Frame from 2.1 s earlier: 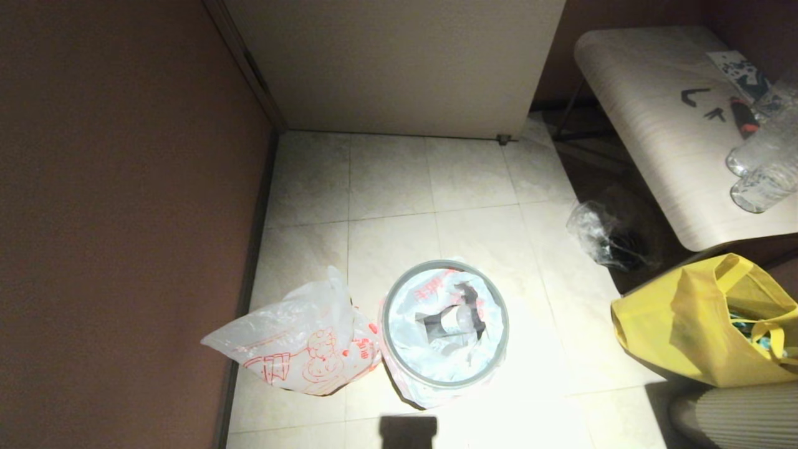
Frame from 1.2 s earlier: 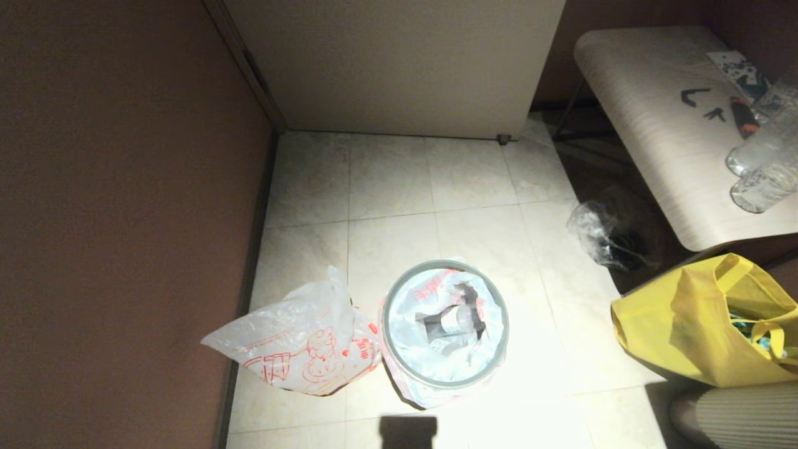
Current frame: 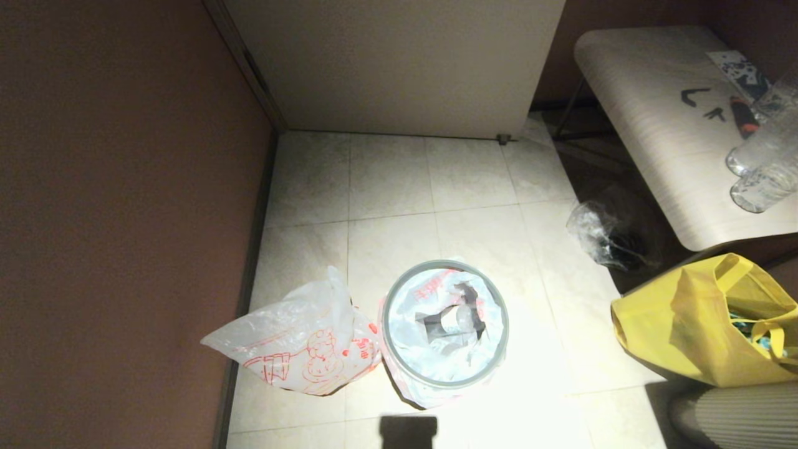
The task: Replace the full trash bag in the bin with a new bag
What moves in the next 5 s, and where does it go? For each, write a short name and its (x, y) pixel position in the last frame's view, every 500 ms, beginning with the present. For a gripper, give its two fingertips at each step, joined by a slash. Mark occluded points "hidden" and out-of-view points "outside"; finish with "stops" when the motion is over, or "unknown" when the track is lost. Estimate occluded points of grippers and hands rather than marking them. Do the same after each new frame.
gray plastic bin ring: (445, 323) (445, 323) (445, 323) (445, 323) (445, 323) (442, 322) (440, 321) (453, 307) (476, 286) (502, 273) (543, 295)
robot's right gripper: outside outside (648, 269)/(649, 269) (535, 279)/(536, 279) (495, 293)/(513, 289) (491, 299)/(513, 294) (497, 293)/(498, 293) (496, 295)/(497, 294) (510, 284)/(511, 283) (576, 251)/(577, 251) (620, 273)/(621, 273)

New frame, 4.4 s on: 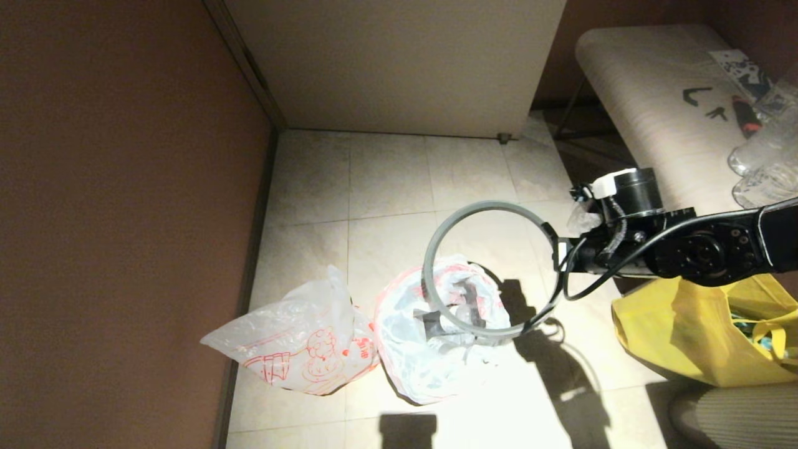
gray plastic bin ring: (494, 268) (534, 290) (575, 312) (591, 345) (581, 374) (565, 389) (549, 399) (539, 405) stops
robot's right gripper: (560, 253)/(562, 253) (615, 266)/(617, 266) (637, 297)/(639, 297) (650, 330)/(652, 330) (633, 354)/(634, 354) (613, 374)/(614, 374) (601, 380)/(622, 377) (591, 356)/(607, 353) (549, 325)/(549, 325) (512, 310)/(534, 313) (494, 314)/(527, 318)

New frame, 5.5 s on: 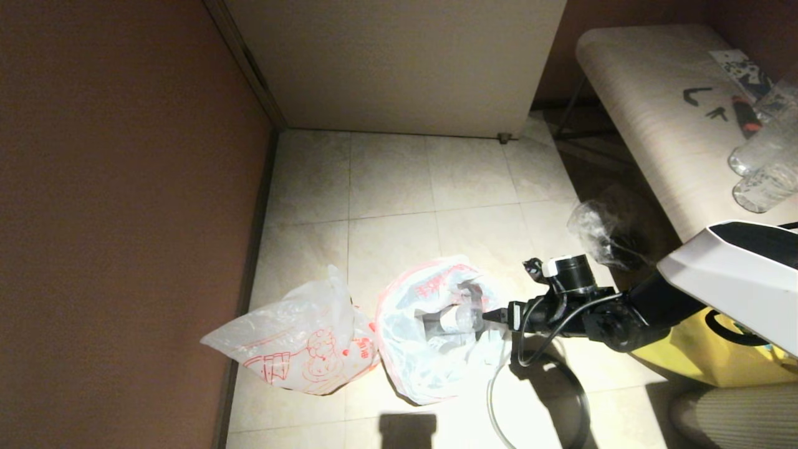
white trash bag with pink rim: (441, 329) (441, 329) (445, 335) (449, 341) (452, 346) (443, 340) stops
black round trash bin: (441, 329) (441, 329) (445, 334) (448, 340) (450, 344) (443, 338) stops
robot's right gripper: (486, 314)/(522, 319) (492, 322)/(511, 324) (497, 324)/(497, 324) (502, 325)/(503, 325) (499, 328)/(514, 328) (490, 322)/(523, 322) (498, 319)/(512, 319) (505, 318)/(506, 318) (496, 315)/(497, 315) (502, 307)/(503, 307) (505, 322)/(522, 325)

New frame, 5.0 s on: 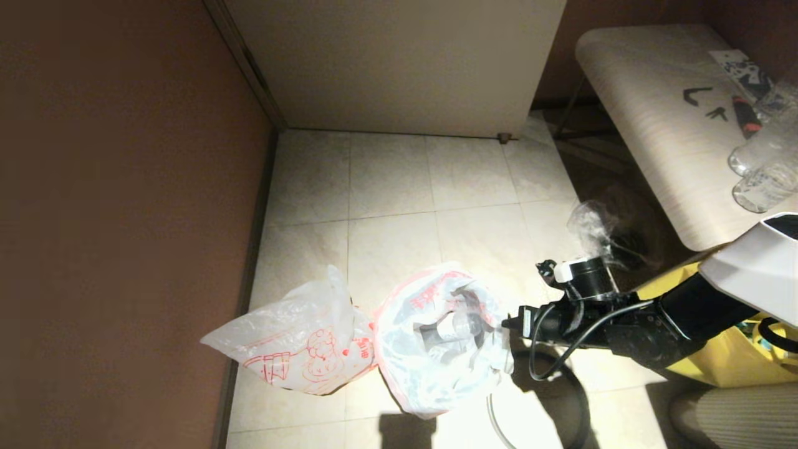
robot's right gripper: (505, 322)/(522, 325) (483, 323)/(515, 328) (488, 324)/(489, 324) (484, 325)/(484, 325) (463, 319)/(464, 319) (440, 319)/(441, 319) (487, 333)/(488, 333) (514, 323)/(523, 326) (497, 326)/(519, 335) (481, 321)/(507, 334) (472, 313)/(499, 330)

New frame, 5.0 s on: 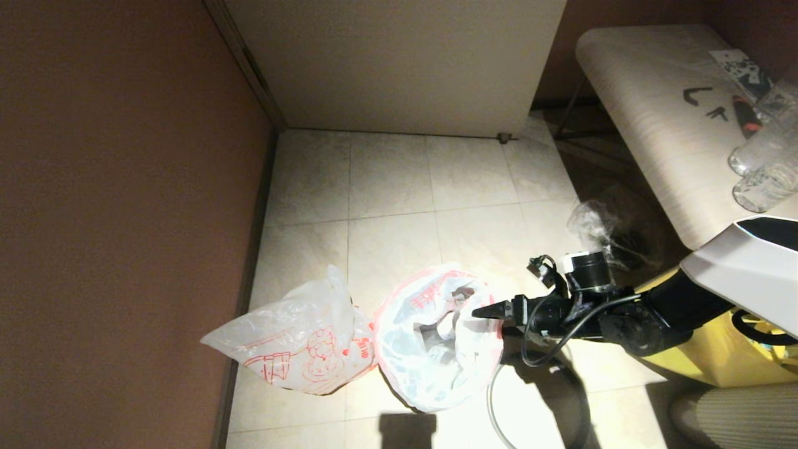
white trash bag with pink rim: (439, 337) (445, 338) (440, 333) (439, 334) (439, 333) (436, 332) (433, 329) (429, 324) (425, 319) (427, 295) (447, 223)
robot's right gripper: (472, 313)/(499, 330) (472, 321)/(503, 337) (468, 325)/(492, 336) (468, 332)/(469, 332) (467, 336)/(468, 337) (456, 319)/(457, 320) (444, 296)/(444, 297) (442, 278)/(443, 278) (438, 258)/(438, 259) (440, 206)/(440, 207) (469, 42)/(469, 44)

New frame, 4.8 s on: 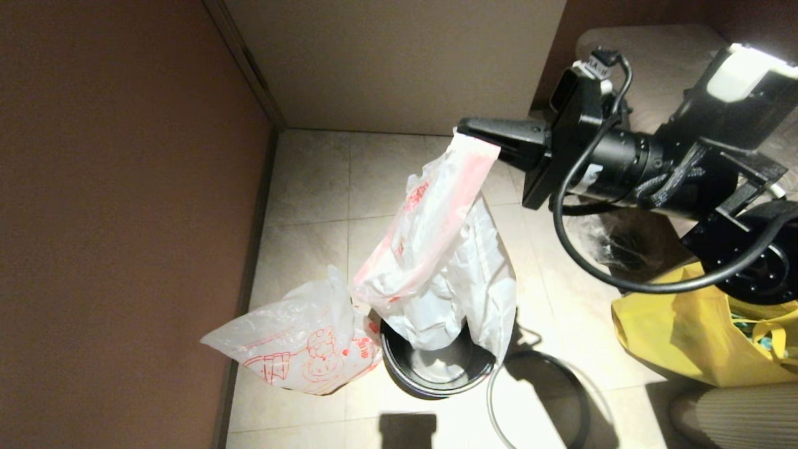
white trash bag with pink rim: (441, 252) (454, 179) (477, 184) (501, 194) (525, 203) (554, 198) (564, 197) (569, 197) (572, 198) (577, 201) (582, 201)
robot's right gripper: (455, 120)/(455, 122) outside outside (619, 40)/(618, 42) (598, 98)/(597, 99) (622, 108)/(621, 108) (612, 108)/(612, 109) (590, 168)/(589, 168) (577, 206)/(578, 207) (578, 201)/(586, 212) (573, 214)/(592, 232)

